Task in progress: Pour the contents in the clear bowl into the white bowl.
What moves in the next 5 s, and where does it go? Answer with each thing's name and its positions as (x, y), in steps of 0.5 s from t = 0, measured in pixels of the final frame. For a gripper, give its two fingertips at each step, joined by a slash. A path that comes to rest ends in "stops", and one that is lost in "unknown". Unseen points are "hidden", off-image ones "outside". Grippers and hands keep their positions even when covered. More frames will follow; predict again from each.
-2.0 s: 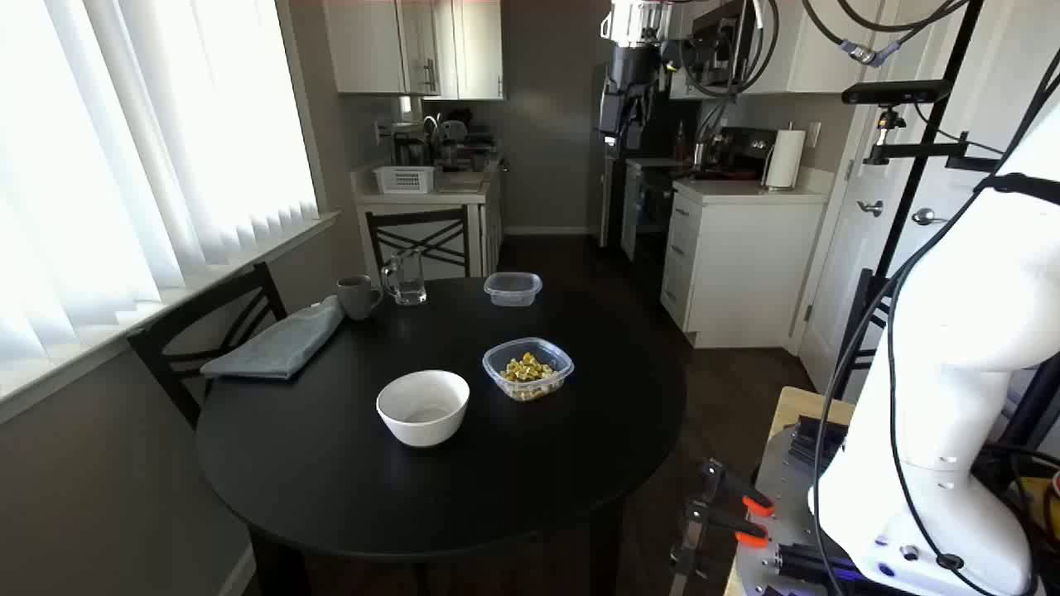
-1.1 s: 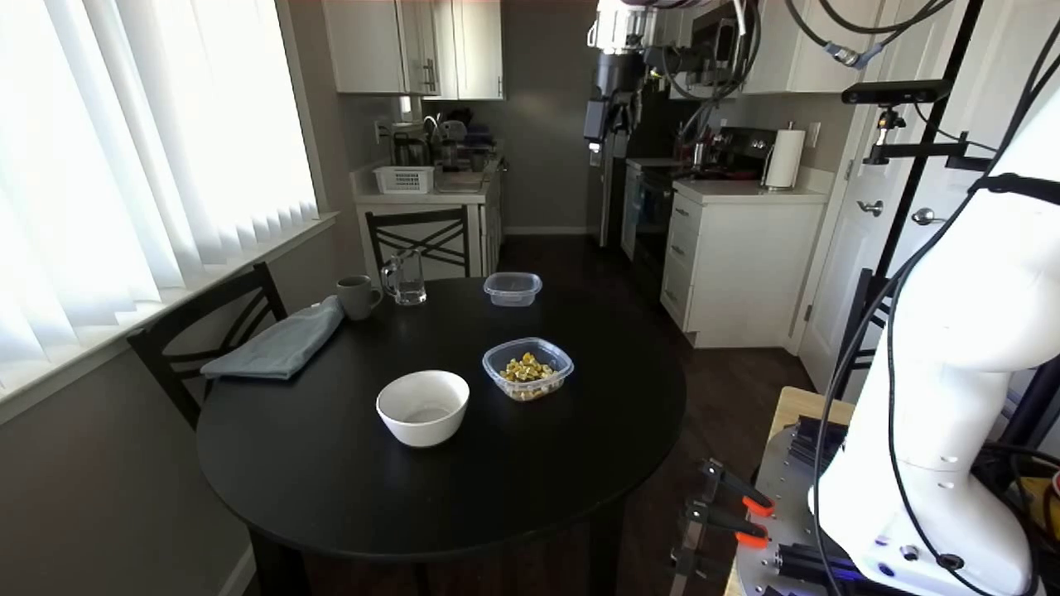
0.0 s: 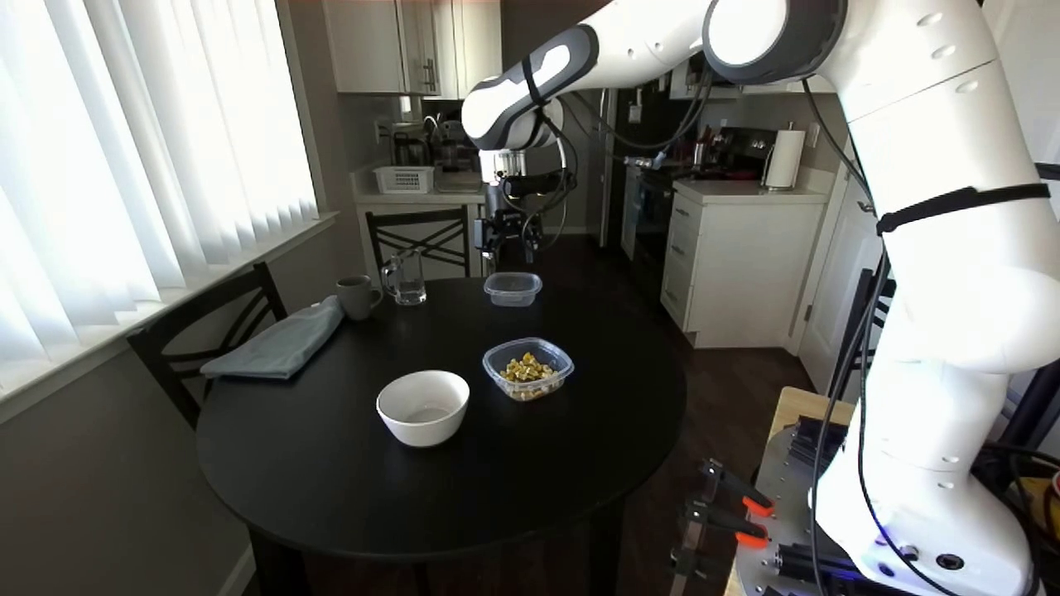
gripper: (530, 262)/(496, 270) (529, 261)/(495, 269) (520, 313)/(482, 316) (508, 360)/(470, 359) (504, 381)/(467, 384) (513, 376)/(476, 382) (531, 373)/(494, 382) (521, 366)/(485, 378) (511, 360)/(475, 372) (512, 364)/(476, 375) (514, 369)/(477, 381)

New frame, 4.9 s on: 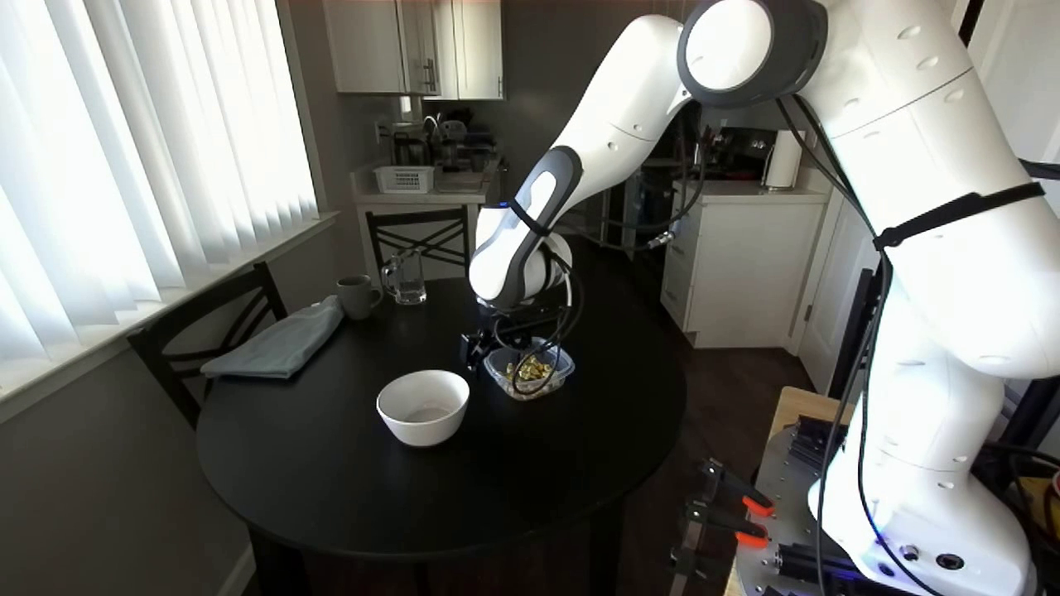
clear plastic bowl: (528, 368) (530, 368) (530, 369) (529, 363) (537, 363) (552, 366) (556, 365) (541, 367) (531, 373) (527, 377) (518, 372)
gold-wrapped candies: (528, 374) (530, 374) (528, 376) (526, 369) (535, 369) (549, 371) (552, 370) (538, 373) (528, 380) (524, 383) (514, 378)
gripper: (513, 367)/(477, 378) (508, 377)/(481, 386) (498, 383)/(489, 386) (493, 369)/(491, 369) (503, 364)/(501, 364) (517, 373)/(515, 374) (526, 368)/(524, 369) (510, 364)/(508, 364) (497, 377)/(495, 378) stops

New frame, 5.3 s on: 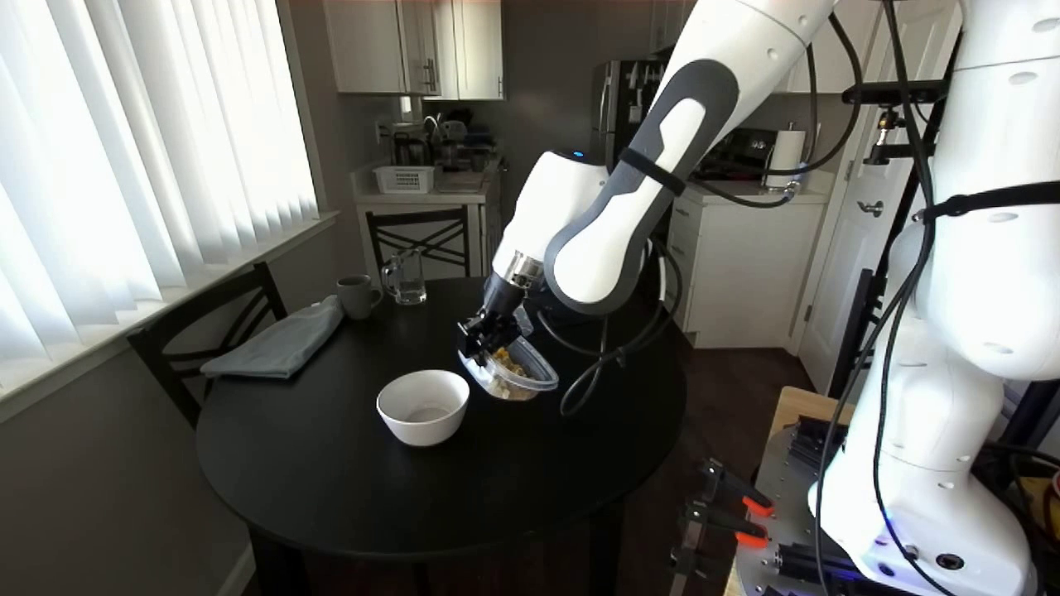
clear plastic bowl: (508, 366) (457, 356) (405, 350) (390, 342) (378, 334) (368, 327) (364, 324) (360, 322) (360, 322) (362, 330) (364, 339)
gold-wrapped candies: (505, 372) (453, 364) (402, 357) (386, 350) (376, 344) (367, 338) (364, 338) (362, 338) (361, 341) (370, 358) (402, 392)
gripper: (480, 366)/(477, 366) (430, 353)/(428, 353) (361, 340)/(358, 340) (356, 327)/(354, 327) (351, 327)/(349, 326) (330, 284)/(328, 283) (333, 279)/(331, 278) (336, 293)/(334, 291) (339, 292)/(337, 290) (341, 299)/(339, 297) (352, 310)/(350, 308)

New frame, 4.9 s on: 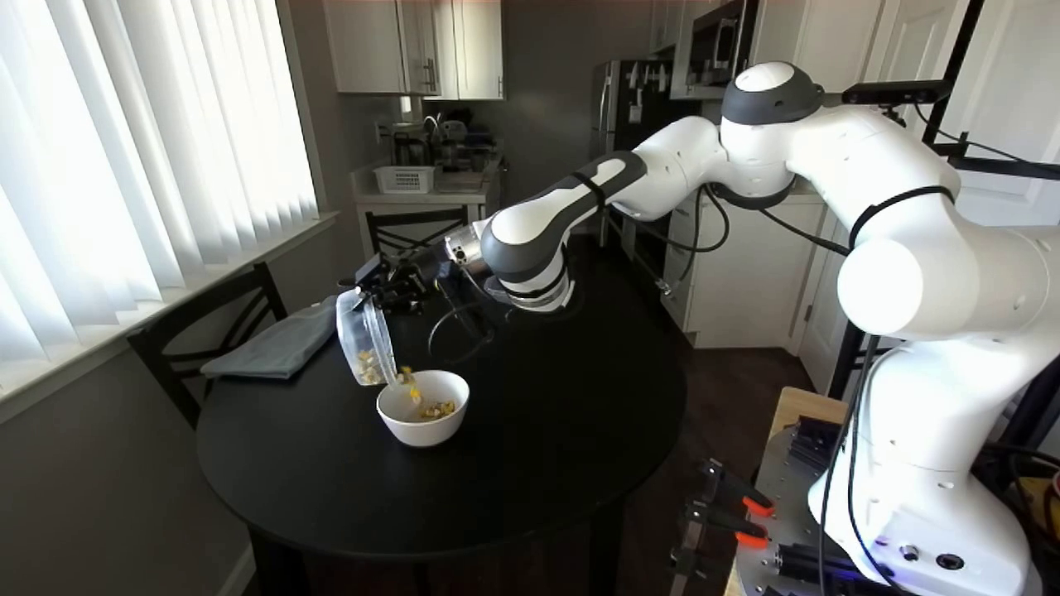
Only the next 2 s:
gold-wrapped candies: (401, 391) (410, 401) (416, 405) (422, 408) (427, 410)
gripper: (351, 308)/(349, 306) (352, 319)/(350, 317) (364, 310)/(363, 308) stops

